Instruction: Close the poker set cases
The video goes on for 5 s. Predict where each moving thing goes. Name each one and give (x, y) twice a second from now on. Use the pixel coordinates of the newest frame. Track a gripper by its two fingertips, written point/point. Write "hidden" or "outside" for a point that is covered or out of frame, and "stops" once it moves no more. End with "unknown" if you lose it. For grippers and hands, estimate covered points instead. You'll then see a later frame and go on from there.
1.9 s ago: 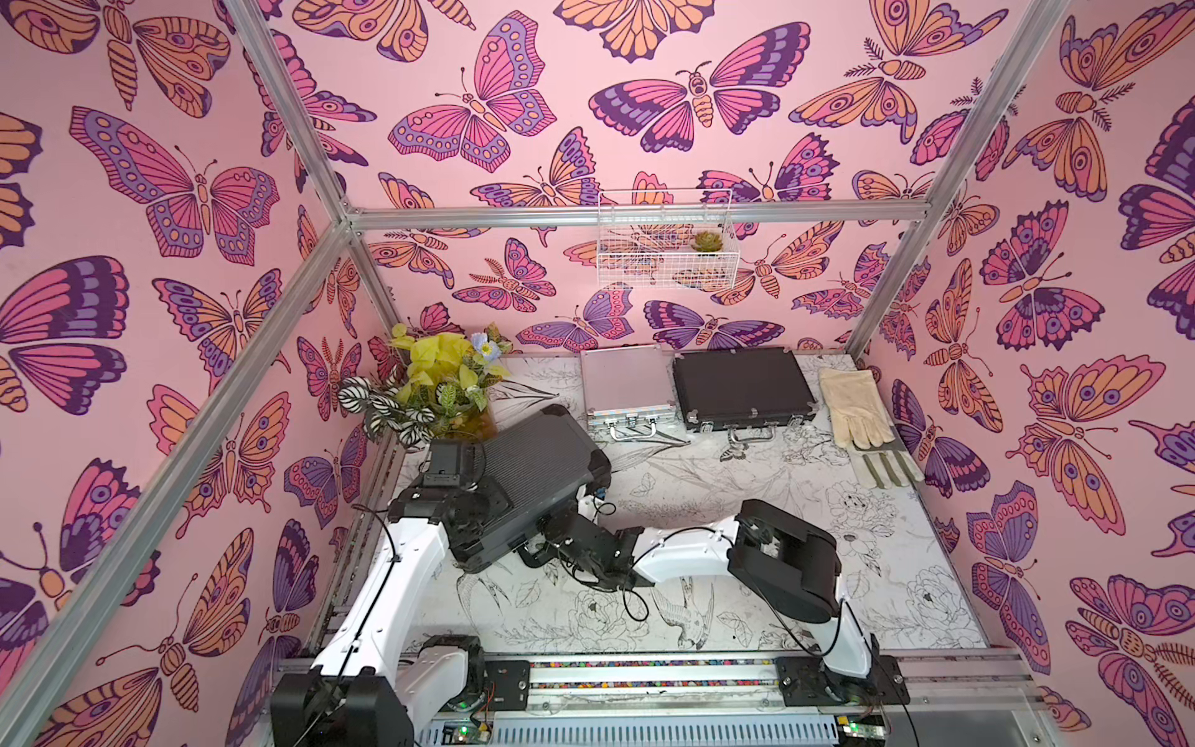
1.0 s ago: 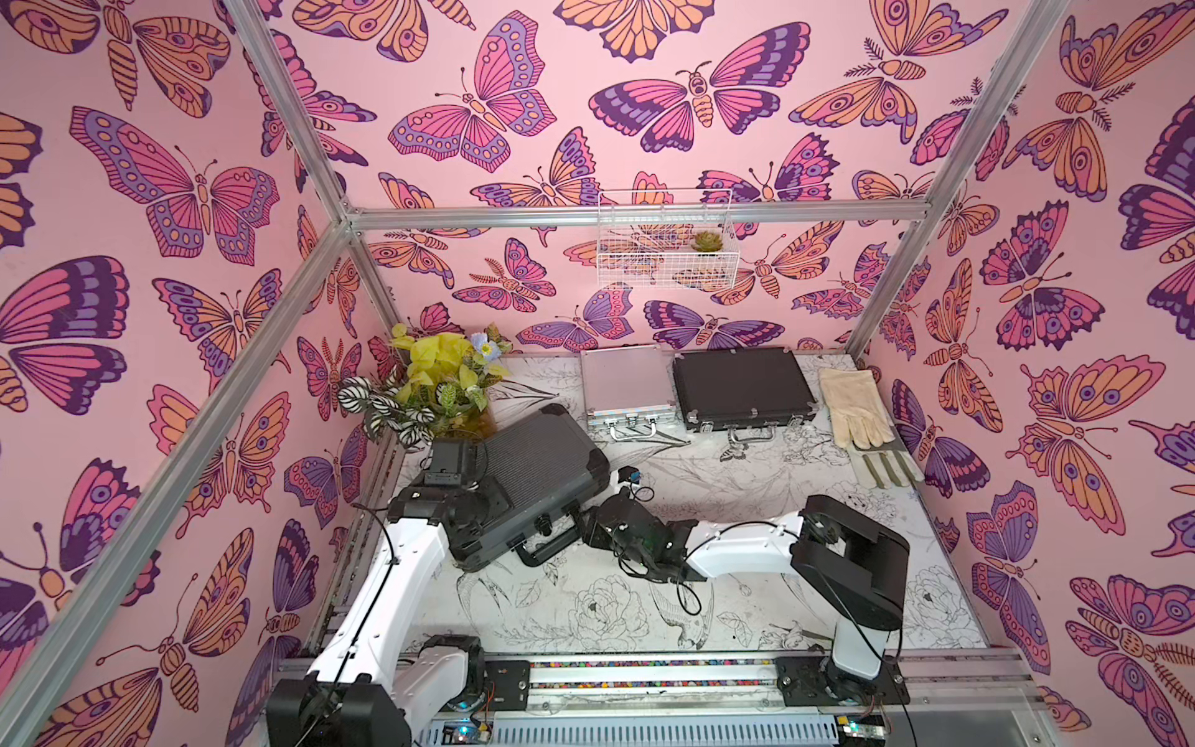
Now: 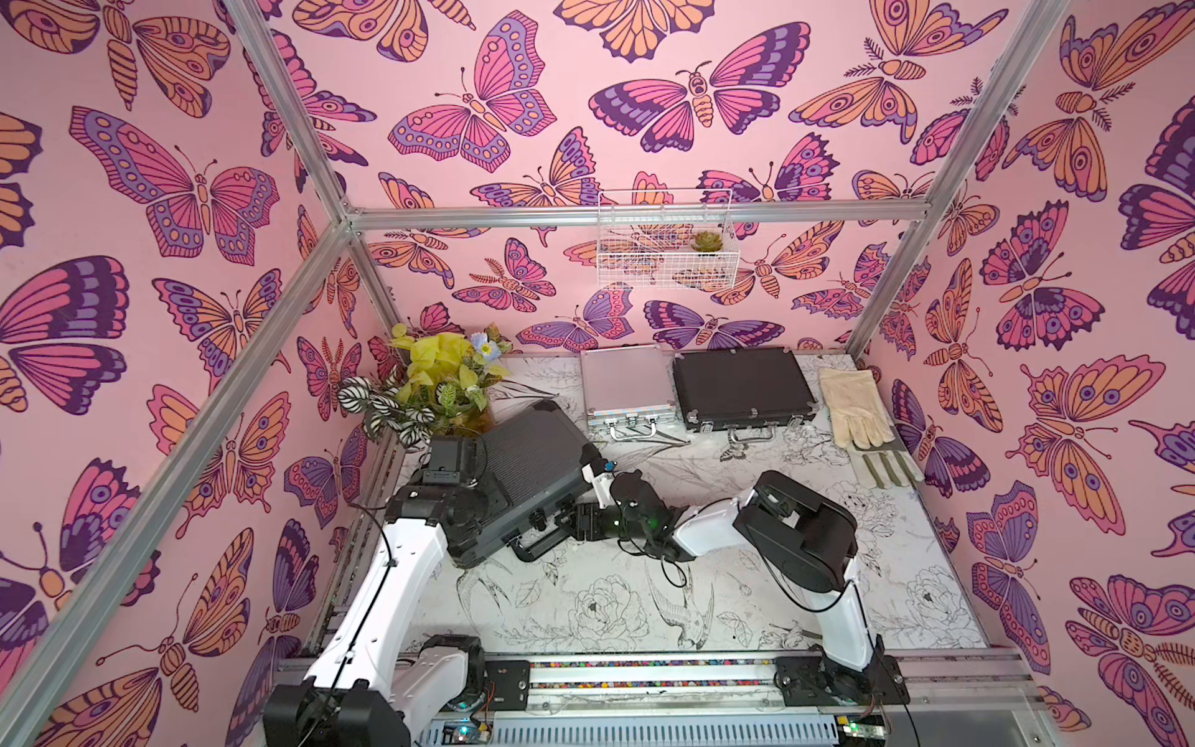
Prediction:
robot's right gripper: (554, 522)/(571, 520) (549, 523)/(562, 522) (535, 537)/(550, 532) (519, 534)/(532, 525) (571, 536)/(591, 529) (562, 526)/(581, 520) (560, 525)/(577, 522) (552, 517)/(566, 514) (530, 513)/(541, 508) (541, 534)/(549, 529) (540, 530)/(549, 527)

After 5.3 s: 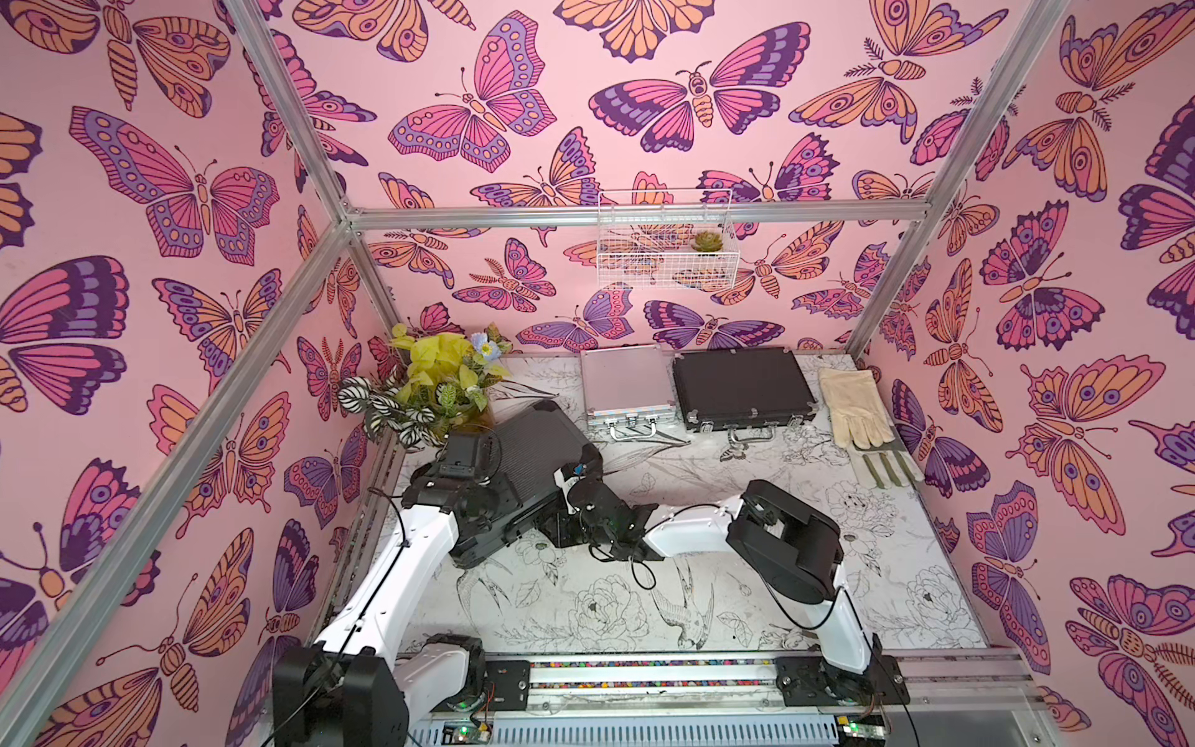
robot's right gripper: (539, 526)/(548, 525) (543, 526)/(551, 525) (544, 526)/(552, 526) (544, 526)/(551, 526) (548, 535)/(555, 537) (545, 531)/(551, 534) (548, 526)/(553, 529) (545, 524)/(549, 528) (545, 524)/(549, 529) (559, 526)/(567, 532) (609, 509)/(626, 511)

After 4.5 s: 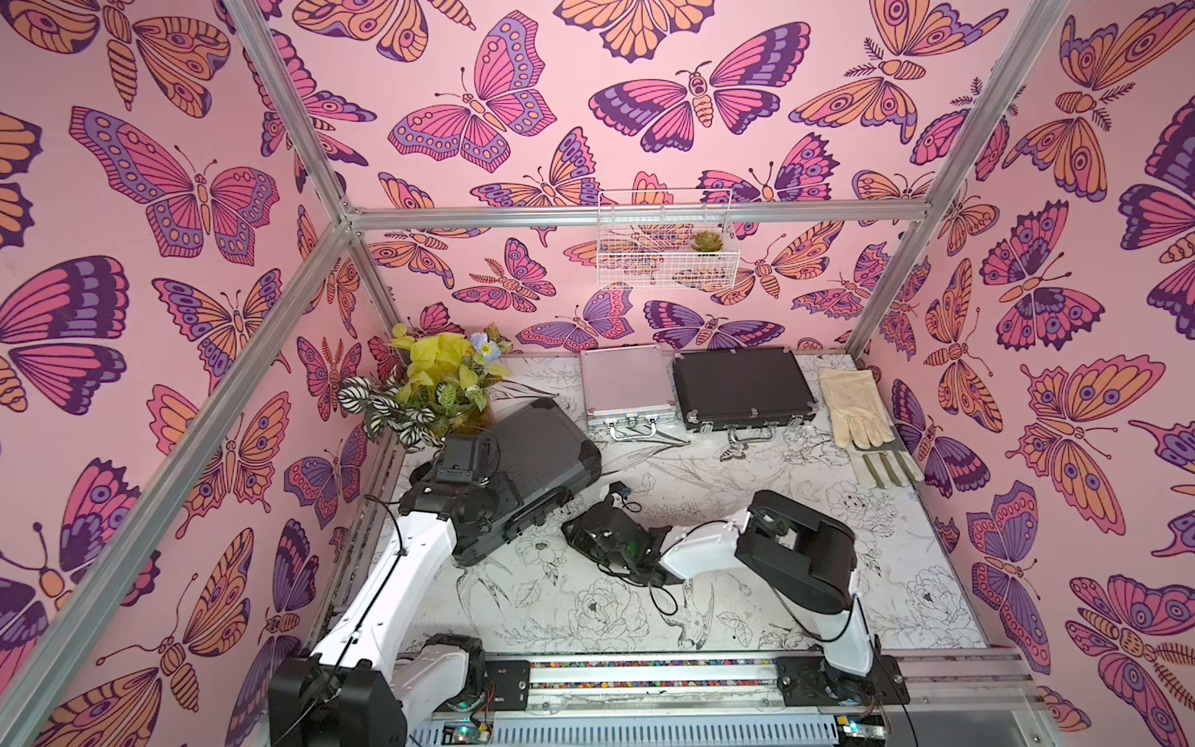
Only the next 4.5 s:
robot's left gripper: (488, 510)/(515, 493) (485, 505)/(514, 488) (469, 481)/(514, 457) (470, 465)/(517, 454) (524, 460)/(571, 475) (474, 467)/(524, 472) (479, 454)/(526, 457) (470, 446)/(516, 445) (460, 446)/(506, 441) (460, 447)/(506, 441)
robot's right gripper: (562, 526)/(572, 533) (611, 507)/(629, 509) (654, 472)/(697, 465) (734, 465)/(780, 468) (721, 458)/(766, 460) (764, 453)/(813, 460) (773, 457)/(823, 462) (788, 452)/(837, 459) (782, 455)/(828, 461) (780, 455)/(826, 460)

